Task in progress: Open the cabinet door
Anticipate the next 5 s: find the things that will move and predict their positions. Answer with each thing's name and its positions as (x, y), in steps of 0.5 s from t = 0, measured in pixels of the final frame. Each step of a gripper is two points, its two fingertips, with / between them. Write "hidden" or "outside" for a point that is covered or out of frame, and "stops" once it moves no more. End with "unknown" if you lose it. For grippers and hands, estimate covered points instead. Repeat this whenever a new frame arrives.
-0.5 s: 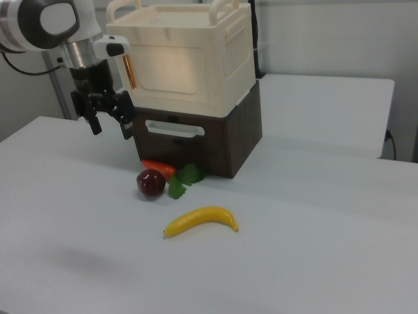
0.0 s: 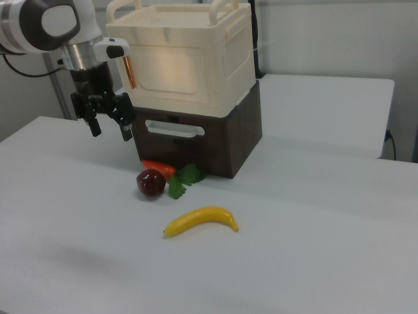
gripper: (128, 139)/(99, 135) (128, 140)/(100, 136) (128, 139)/(100, 136) (135, 103)/(107, 100) (136, 78)/(109, 77) (137, 70)/(111, 68) (141, 68)/(118, 68) (135, 67)/(118, 68) (133, 67)/(121, 68) (130, 68)/(126, 68) (130, 68)/(126, 68)

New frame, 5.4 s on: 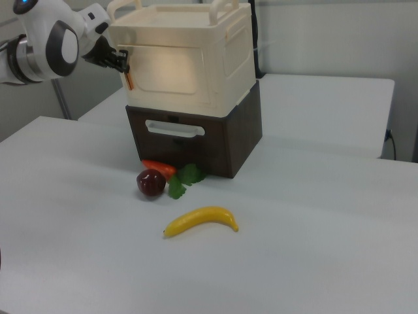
cream cabinet door with copper handle: (164, 75) (162, 76) (161, 78) (159, 80) (158, 81) (157, 83) (157, 84) (158, 87) (169, 95) (180, 100) (193, 102)
gripper: (127, 70)/(124, 70) (124, 72)/(121, 72) (130, 85)/(111, 84) (118, 87)/(92, 86) (110, 51)/(83, 49) (117, 40)/(90, 39) (123, 56)/(96, 55) (122, 72)/(95, 72) (123, 92)/(97, 92) (145, 122)/(119, 119) (133, 135)/(106, 131)

